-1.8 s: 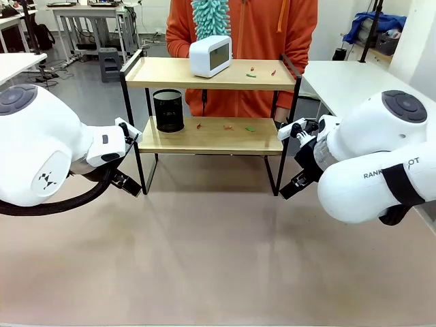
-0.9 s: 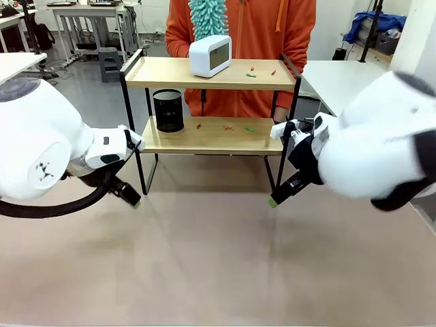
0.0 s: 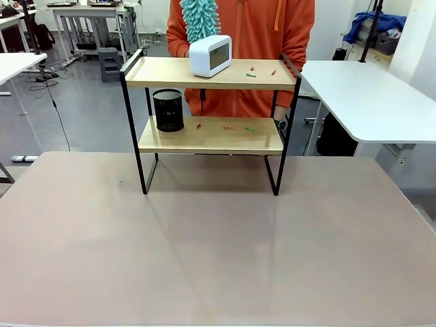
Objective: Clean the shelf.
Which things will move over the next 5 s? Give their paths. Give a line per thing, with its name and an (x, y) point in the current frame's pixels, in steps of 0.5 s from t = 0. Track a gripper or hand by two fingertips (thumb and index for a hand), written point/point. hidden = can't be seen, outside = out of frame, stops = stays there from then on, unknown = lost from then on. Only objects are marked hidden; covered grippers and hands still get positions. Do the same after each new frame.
turquoise microfiber duster: (200, 11) (148, 23) (107, 47) (101, 59) (98, 63) (96, 66) (93, 65) (90, 63) (87, 61) (55, 64) (24, 68)
hand on the left: (197, 46)/(202, 53) (170, 41)/(171, 49) (144, 37)/(138, 47) (133, 38)/(125, 48) (128, 38)/(120, 49) (126, 39)/(117, 51) (125, 38)/(117, 49) (123, 37)/(116, 48) (121, 36)/(114, 47) outside outside
hand on the right: (273, 136)/(277, 146) (272, 136)/(276, 145) (271, 135)/(275, 145) (271, 135)/(274, 144) (271, 135)/(274, 144) (270, 135)/(274, 144) (270, 135)/(274, 145) (270, 136)/(274, 145) (270, 136)/(273, 146) (264, 135)/(267, 144) (258, 133)/(261, 142)
robot's left gripper: outside outside outside outside (10, 46)/(9, 83) (45, 53)/(45, 90) (53, 48)/(59, 87) (63, 67)/(64, 70) (63, 64)/(64, 73) (60, 64)/(61, 69) outside

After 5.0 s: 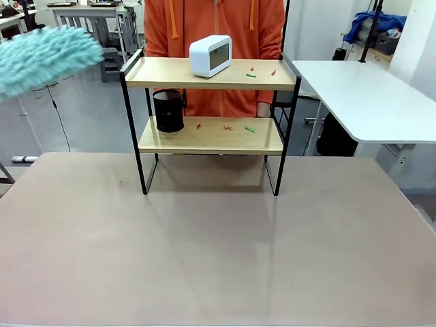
turquoise microfiber duster: (24, 68) (14, 134) (13, 141) (13, 139) (12, 127) (7, 97) (22, 43) (80, 18) (129, 31) (160, 48) (195, 60)
white digital clock: (211, 56) (211, 56) (211, 56) (214, 38) (222, 21) (235, 13) (241, 10) (250, 6) (260, 3) (269, 2) (274, 2)
hand on the right: (258, 133)/(261, 142) (256, 134)/(259, 144) (221, 50)/(240, 43) (219, 17)/(233, 15) (227, 7)/(231, 10) (235, 3)/(230, 3) (239, 1)/(231, 1) (247, 1)/(239, 0) (258, 1)/(249, 0) (268, 0)/(259, 0) (274, 0)/(265, 0)
robot's left gripper: outside outside outside outside outside outside outside (79, 29)/(75, 32) (74, 28)/(70, 31) (128, 48)/(123, 52) (188, 73)/(183, 76)

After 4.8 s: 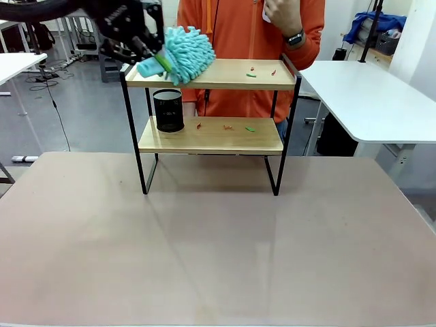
turquoise microfiber duster: (178, 58) (221, 62) (251, 64) (221, 76) (164, 91) (88, 68) (12, 45) (24, 123) (14, 102) stops
white digital clock: (275, 2) (274, 2) (274, 2) (275, 3) (277, 3) (279, 3) (281, 3) (259, 3) (228, 50) (226, 55) (226, 55)
thin green scrap: (251, 76) hidden hidden hidden (261, 208) stops
pink scrap: (252, 69) (271, 73) (286, 77) (283, 136) (278, 217) stops
red scrap: (273, 72) (282, 74) (290, 76) (279, 129) (262, 203) stops
hand on the right: (274, 0)/(265, 0) (273, 0)/(264, 0) (272, 0)/(263, 0) (273, 0)/(264, 0) (275, 0)/(266, 0) (277, 0)/(268, 0) (279, 0)/(270, 0) (257, 1)/(245, 1) (221, 41)/(208, 47) (219, 34)/(204, 33) (178, 94)/(175, 110)
robot's left gripper: (170, 71)/(166, 74) (215, 75)/(210, 78) (246, 80)/(240, 83) (198, 81)/(193, 84) (147, 92)/(143, 95) (106, 56)/(103, 60) outside outside outside stops

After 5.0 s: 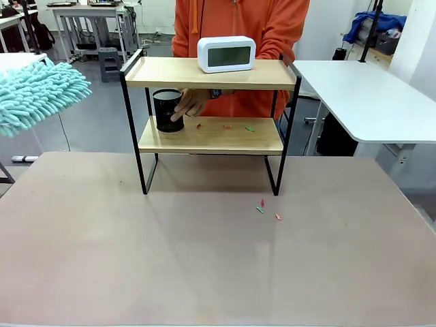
turquoise microfiber duster: (14, 102) (14, 110) (28, 146) (82, 169) (126, 148) (127, 148) (143, 141) (160, 134) (181, 135) (203, 138) (231, 146)
black mesh pen holder: (168, 110) (207, 64) (241, 12) (237, 14) (235, 14) (237, 10) (252, 9) (267, 7) (272, 5) (275, 4) (276, 4)
red scrap: (198, 126) (198, 126) (198, 126) (198, 126) hidden hidden hidden (198, 126) hidden hidden (264, 147)
orange scrap: (228, 127) (228, 127) (228, 127) (228, 127) (228, 127) (228, 127) (228, 127) (228, 127) (228, 127) (228, 127) (264, 140)
wide green scrap: (250, 129) (250, 129) (250, 129) (250, 129) (250, 129) (250, 129) (250, 129) (250, 129) (250, 129) (250, 129) (272, 152)
hand on the left: outside (185, 127)/(181, 136) (179, 131)/(175, 140) (178, 133)/(174, 142) outside outside outside (198, 129)/(194, 139) outside outside outside
hand on the right: (178, 94)/(175, 110) (214, 57)/(205, 63) (246, 2)/(250, 7) (227, 1)/(245, 9) (226, 1)/(242, 9) (234, 1)/(242, 8) (251, 1)/(255, 8) (268, 1)/(267, 9) (274, 1)/(273, 8) (277, 1)/(276, 7) (278, 1)/(277, 6)
robot's left gripper: outside outside outside (40, 198)/(37, 201) (103, 176)/(99, 179) (106, 180)/(103, 182) (138, 165)/(134, 168) (157, 157)/(153, 159) (175, 161)/(171, 163) (197, 163)/(193, 164) (225, 172)/(221, 173)

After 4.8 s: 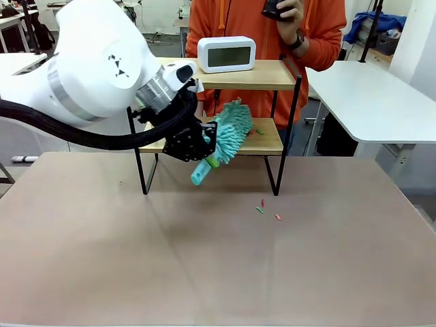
turquoise microfiber duster: (223, 140) (243, 155) (196, 161) (150, 159) (80, 111) (14, 48) (7, 65) (5, 68) (10, 51) (15, 34) (52, 40)
black mesh pen holder: (276, 4) (276, 3) (275, 3) (275, 3) (272, 4) (253, 24) (213, 70) (187, 100) (182, 104) (178, 109) (176, 110)
red scrap: (250, 133) (286, 168) (287, 208) stops
orange scrap: (253, 127) (280, 159) (285, 193) stops
wide green scrap: (260, 131) (290, 184) (293, 193) stops
hand on the right: (278, 1)/(277, 6) (278, 1)/(277, 5) (277, 1)/(276, 5) (277, 1)/(275, 6) (275, 1)/(272, 9) (256, 18)/(252, 28) (216, 61)/(211, 70) (206, 95)/(202, 103) (242, 118)/(242, 125) (278, 140)/(282, 147) (289, 148)/(290, 155)
robot's left gripper: (215, 167)/(211, 168) (224, 184)/(220, 185) (172, 190)/(167, 190) (139, 193)/(136, 193) outside outside outside outside outside outside outside
robot's right gripper: outside outside outside outside outside outside outside outside outside outside (351, 71)/(355, 36)

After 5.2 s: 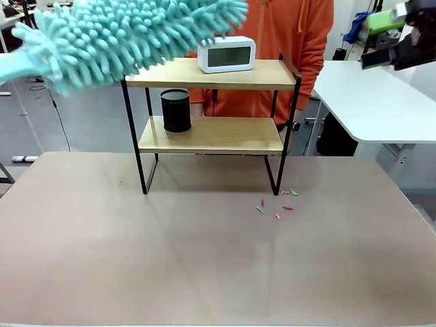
turquoise microfiber duster: (75, 48) (123, 114) (158, 164) (162, 148) (163, 144) (166, 145) (169, 146) (172, 146) (243, 106) (331, 55) (402, 15)
robot's left gripper: outside outside/(5, 142) (33, 165)/(38, 172) (34, 150)/(39, 157) (48, 141)/(53, 148) (52, 141)/(57, 148) (53, 141)/(57, 148) (46, 124)/(65, 155) (40, 74)/(63, 112) outside/(10, 71) (32, 32)/(54, 76)
robot's right gripper: (358, 66)/(364, 29) (357, 74)/(363, 36) (286, 100)/(284, 58) (261, 153)/(256, 114) (263, 167)/(262, 126) (257, 161)/(257, 157) (259, 167)/(258, 154) (260, 165)/(259, 158) (267, 160)/(267, 153) (337, 84)/(342, 74) outside

